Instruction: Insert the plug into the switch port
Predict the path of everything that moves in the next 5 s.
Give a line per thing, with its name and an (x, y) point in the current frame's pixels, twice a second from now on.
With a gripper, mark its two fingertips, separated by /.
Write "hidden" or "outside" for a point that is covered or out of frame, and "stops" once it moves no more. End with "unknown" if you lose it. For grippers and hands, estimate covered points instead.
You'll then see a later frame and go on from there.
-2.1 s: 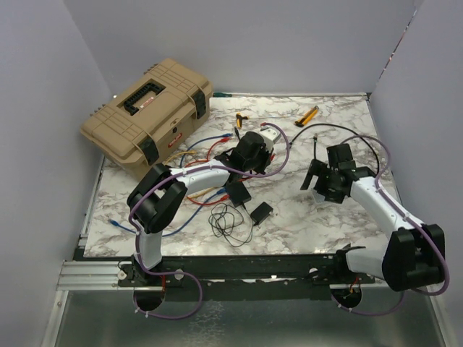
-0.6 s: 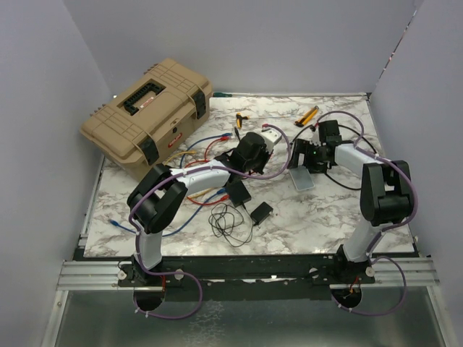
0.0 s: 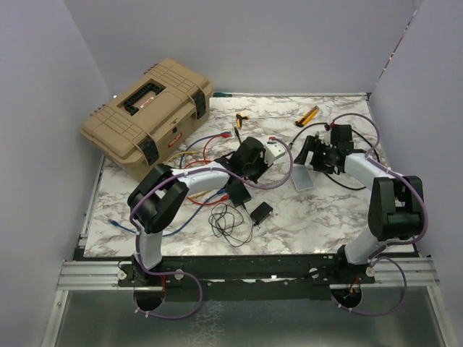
red ethernet cable: (228, 162) (231, 165) (234, 168) (235, 172) (234, 173) (235, 174) (234, 176) (226, 182) (222, 189) (223, 195) (223, 199)
robot's left gripper: (263, 171)/(264, 171) (271, 180)/(271, 180) (271, 178)/(271, 178) (270, 174)/(270, 174) (274, 167)/(274, 167) (276, 166)/(277, 167) (273, 166)/(276, 170) (257, 145)/(267, 156) (271, 165)/(275, 176) (276, 173)/(277, 179) (277, 172)/(278, 178)
robot's right gripper: (296, 161)/(314, 168) (299, 165)/(314, 175) (294, 158)/(306, 166) (290, 158)/(297, 164) (283, 159)/(288, 163) (281, 160)/(284, 162) (281, 162)/(281, 162) (281, 162)/(281, 162) (280, 164)/(280, 164) (278, 167)/(279, 166) (278, 168)/(279, 168)

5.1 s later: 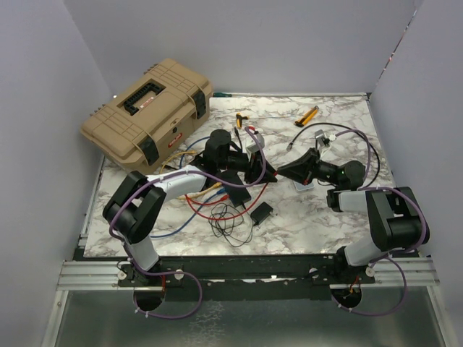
red ethernet cable: (223, 200) (224, 207) (226, 207) (233, 203) (241, 200) (247, 197) (250, 197) (255, 197) (256, 197) (258, 198) (265, 208)
robot's left gripper: (277, 173)/(278, 179) (277, 178)/(277, 181) (276, 173)/(276, 175) (268, 166)/(269, 167) (268, 173)/(268, 174) (271, 176)/(272, 177) (276, 179)/(277, 180) (277, 177)/(278, 179) (280, 177)/(280, 178) stops
robot's right gripper: (278, 169)/(278, 169) (278, 173)/(278, 173) (278, 173)/(279, 168) (282, 160)/(288, 156) (297, 157)/(307, 160) (301, 165)/(309, 170) (301, 167)/(309, 173) (300, 167)/(307, 172) stops

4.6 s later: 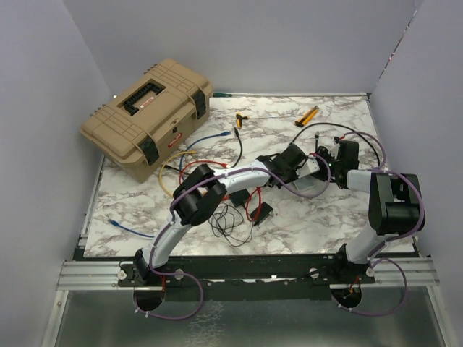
red ethernet cable: (258, 198) (266, 209) (271, 216) (270, 216) (269, 214) (270, 215) (273, 219) stops
robot's left gripper: (281, 177)/(282, 179) (281, 175)/(281, 176) (280, 174)/(280, 175) (277, 174)/(277, 176) (274, 174)/(274, 175) (274, 175)/(275, 176) (281, 178)/(284, 186) (275, 171)/(283, 185) (266, 172)/(274, 183) (268, 179)/(273, 187) (272, 183)/(272, 183)
robot's right gripper: (299, 166)/(306, 171) (297, 165)/(304, 170) (296, 165)/(302, 170) (293, 167)/(299, 171) (289, 167)/(295, 171) (289, 167)/(295, 170) (292, 169)/(299, 173) stops

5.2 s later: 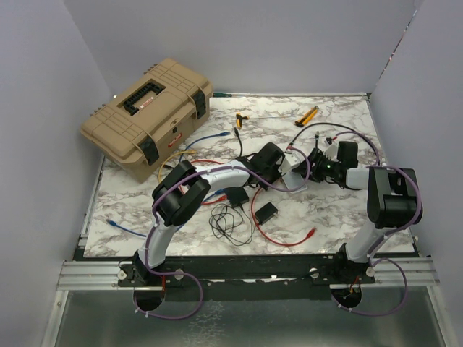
robot's left gripper: (271, 182)/(271, 183) (269, 180)/(269, 181) (268, 179)/(268, 180) (271, 179)/(271, 180) (273, 180)/(273, 181) (272, 181)/(272, 181) (271, 181)/(271, 181) (272, 180)/(272, 180) (277, 175)/(283, 182) (263, 164)/(275, 174) (224, 145)/(248, 152)
robot's right gripper: (292, 170)/(298, 174) (288, 169)/(295, 172) (285, 169)/(291, 170) (289, 169)/(297, 171) (289, 172)/(299, 174) (285, 170)/(294, 170) (282, 171)/(290, 170) (283, 170)/(293, 169) (290, 165)/(304, 167) (295, 163)/(314, 167) (304, 152)/(328, 157)

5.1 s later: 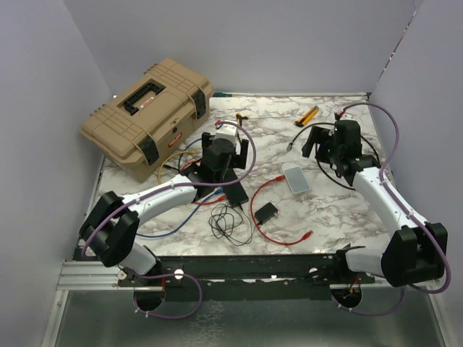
short black ethernet cable: (215, 163) (215, 163) (215, 163) (218, 162) (226, 158) (255, 137) (267, 112) (246, 138) (245, 148) (244, 158) (247, 164)
robot's left gripper: (217, 146)/(242, 151) (212, 148)/(234, 148) (232, 138)/(244, 137) (235, 135)/(244, 134) (252, 134)/(253, 134) (289, 90)/(289, 90) (295, 79)/(295, 79) (277, 112)/(277, 112) (261, 135)/(261, 136) (264, 152)/(264, 153) (270, 161)/(271, 162)
robot's right gripper: (304, 148)/(328, 154) (294, 149)/(316, 154) (290, 168)/(311, 172) (289, 168)/(309, 171) (289, 168)/(309, 171) (292, 169)/(313, 172) (294, 168)/(315, 172) (292, 167)/(311, 170) (284, 170)/(300, 169) (281, 169)/(295, 165) (279, 179)/(290, 169)

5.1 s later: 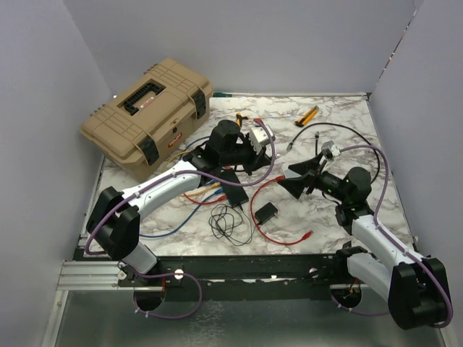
short black ethernet cable: (247, 166) (250, 171) (251, 171) (253, 171) (259, 164) (264, 158) stops
robot's left gripper: (271, 162)/(272, 162) (275, 176)/(275, 176) (276, 181)/(276, 182) (274, 176)/(275, 186) (260, 163)/(268, 178) (259, 165)/(270, 180) (268, 168)/(276, 180) (274, 168)/(279, 178) (280, 175)/(282, 182) (273, 163)/(275, 169) (274, 162)/(274, 163)
robot's right gripper: (279, 180)/(288, 166) (278, 182)/(284, 167) (279, 179)/(280, 173) (278, 174)/(278, 173) (281, 164)/(282, 164) stops

